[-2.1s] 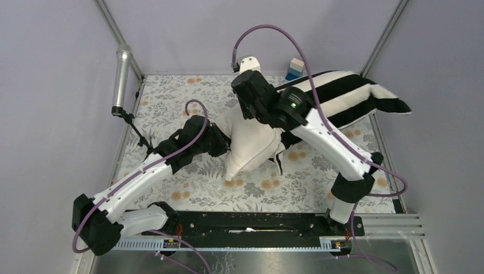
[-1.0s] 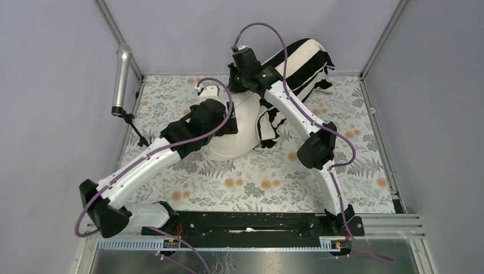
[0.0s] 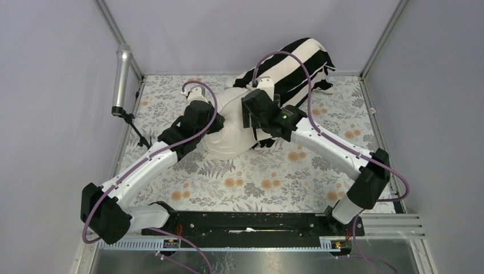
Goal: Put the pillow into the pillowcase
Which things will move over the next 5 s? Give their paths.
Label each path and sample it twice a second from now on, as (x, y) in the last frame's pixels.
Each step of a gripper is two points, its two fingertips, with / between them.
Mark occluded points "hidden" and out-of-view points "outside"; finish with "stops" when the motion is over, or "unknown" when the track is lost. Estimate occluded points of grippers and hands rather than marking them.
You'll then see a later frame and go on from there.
white pillow: (250, 112) (252, 114) (260, 140) (256, 145) (250, 147) (251, 149) (253, 146) (261, 139) stops
black and white striped pillowcase: (286, 82) (283, 87) (306, 126) (308, 135) (306, 135) (308, 136) (304, 134) (292, 124) (294, 128) (297, 133) (299, 136)
robot's left gripper: (222, 119)/(223, 119) (232, 122)/(233, 121) (245, 118)/(247, 118) (218, 127)/(230, 115) (201, 138)/(217, 129) (215, 160)/(225, 151) (225, 153)/(225, 153) (230, 153)/(230, 152) (227, 148)/(227, 147) (227, 143)/(227, 143) (227, 143)/(227, 143)
robot's right gripper: (249, 118)/(268, 115) (227, 121)/(227, 121) (241, 98)/(241, 98) (237, 103)/(237, 103) (224, 82)/(246, 79) (243, 135)/(266, 126) (254, 140)/(259, 138) (212, 137)/(212, 137) (231, 132)/(236, 129) (237, 159)/(258, 151) (236, 175)/(259, 168)

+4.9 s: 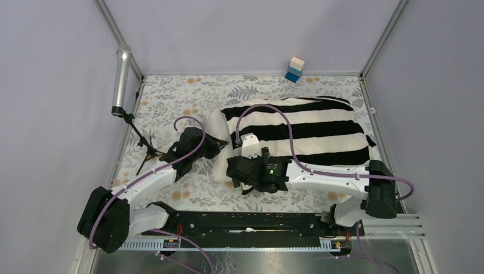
white pillow: (262, 142) (261, 142) (258, 149) (268, 141) (264, 140) (260, 141) (258, 141) (257, 139) (256, 138) (251, 137) (246, 142)
black and white striped pillowcase: (299, 136) (299, 138) (297, 158) (314, 113) (307, 110) (304, 108) (299, 106) (293, 102) (286, 99) (293, 106) (296, 128)
robot's left gripper: (227, 143)/(227, 143) (226, 143)/(227, 143) (227, 142)/(228, 142) (220, 145)/(239, 138) (209, 136)/(229, 131) (216, 150)/(227, 145) (219, 142)/(220, 141) (219, 141)/(220, 141) (221, 142)/(221, 142) (217, 131)/(218, 130) (222, 134)/(223, 134)
robot's right gripper: (238, 175)/(260, 168) (247, 171)/(247, 171) (218, 150)/(218, 150) (238, 96)/(238, 96) (235, 102)/(235, 102) (220, 101)/(241, 96) (254, 116)/(275, 107) (271, 104)/(287, 98) (238, 110)/(238, 110) (247, 121)/(247, 121) (231, 122)/(231, 122)

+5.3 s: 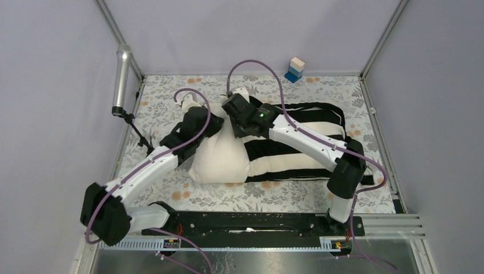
white pillow: (242, 145) (235, 136) (234, 139) (239, 135) (240, 134) (245, 134) (250, 123) (256, 98) (260, 87) (273, 93) (280, 102)
black and white striped pillowcase: (298, 142) (295, 132) (295, 134) (296, 132) (296, 131) (301, 141) (304, 137) (306, 125) (308, 124) (324, 129) (334, 127)
robot's left gripper: (221, 121)/(222, 120) (197, 116)/(217, 107) (199, 154)/(216, 147) (224, 144)/(225, 144) (224, 144)/(224, 143) (231, 138)/(231, 137) (219, 104)/(235, 97) (186, 105)/(196, 95) (211, 138)/(215, 127) (242, 130)/(238, 116) (267, 140)/(258, 125)
robot's right gripper: (238, 131)/(238, 131) (237, 98)/(237, 98) (236, 103)/(236, 103) (229, 134)/(249, 128) (250, 132)/(257, 130) (229, 137)/(229, 137) (263, 84)/(263, 84) (289, 61)/(289, 61) (298, 54)/(298, 54) (321, 54)/(321, 54) (325, 54)/(325, 54)

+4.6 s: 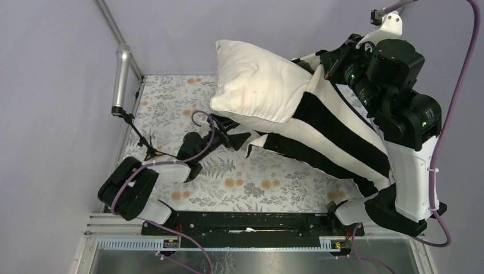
white pillow: (277, 95) (280, 103) (277, 100) (271, 98) (270, 88) (259, 60) (266, 50) (274, 52) (268, 62) (261, 70) (273, 70)
black and white striped pillowcase: (328, 130) (334, 126) (335, 121) (330, 123) (313, 126) (253, 117) (265, 96) (276, 100) (265, 116) (253, 127) (259, 125)
robot's left gripper: (250, 132)/(245, 118) (268, 139)/(260, 125) (257, 132)/(252, 125) (252, 129)/(250, 125) (237, 100)/(237, 100) (209, 27)/(209, 27) (222, 4)/(222, 4) (229, 16)/(229, 16) (228, 53)/(228, 53) (216, 53)/(216, 53) (217, 54)/(217, 54)
robot's right gripper: (324, 54)/(324, 54) (325, 54)/(325, 54) (324, 52)/(324, 52) (319, 53)/(319, 53) (317, 53)/(317, 53) (301, 55)/(301, 55) (313, 28)/(313, 28) (311, 23)/(311, 23) (292, 77)/(292, 77) (285, 81)/(298, 79) (290, 68)/(314, 56)

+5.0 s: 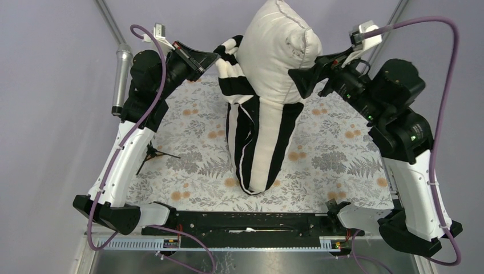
white pillow: (273, 70) (274, 70) (275, 70) (271, 69) (267, 68) (264, 66) (264, 66) (261, 65) (263, 61) (266, 52) (266, 47)
robot's left gripper: (217, 54)/(217, 54) (214, 55)/(214, 55) (212, 56)/(212, 56) (210, 56)/(210, 56) (208, 56)/(208, 56) (203, 54)/(204, 54) (201, 55)/(201, 54) (199, 53)/(199, 53) (198, 52)/(198, 52) (214, 20)/(214, 20) (226, 8)/(226, 7)
robot's right gripper: (289, 70)/(314, 58) (287, 107)/(297, 102) (282, 110)/(292, 104) (275, 106)/(289, 99) (268, 105)/(283, 96) (273, 102)/(281, 97) (260, 96)/(271, 88) (261, 106)/(269, 99) (269, 102)/(269, 102) (275, 62)/(275, 62) (293, 8)/(293, 8)

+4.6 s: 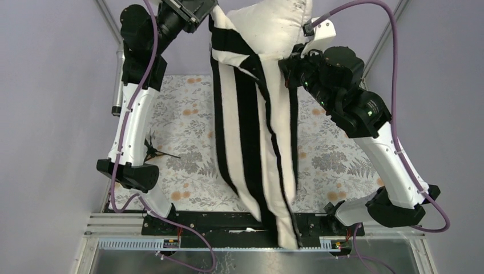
white pillow: (267, 50) (265, 46) (263, 42) (245, 76) (233, 103) (245, 94) (247, 93) (248, 92) (248, 81) (246, 62) (277, 53)
black and white striped pillowcase: (256, 127) (260, 120) (264, 112) (263, 144) (263, 171) (268, 168) (268, 167) (268, 167) (254, 146) (228, 110) (248, 82)
robot's left gripper: outside outside (229, 16)/(230, 16) (240, 20)/(240, 19) (217, 83)/(217, 83) (225, 66)/(225, 66) (227, 65)/(227, 65) (228, 62)/(228, 62) (227, 54)/(227, 54) (205, 3)/(206, 3) (215, 6)/(215, 6)
robot's right gripper: (281, 60)/(281, 60) (295, 33)/(295, 33) (273, 41)/(273, 41) (269, 27)/(269, 27) (217, 156)/(217, 156) (231, 120)/(255, 107) (294, 77)/(309, 83) (281, 94)/(292, 100) (294, 85)/(294, 85) (285, 58)/(285, 58) (296, 60)/(296, 60)

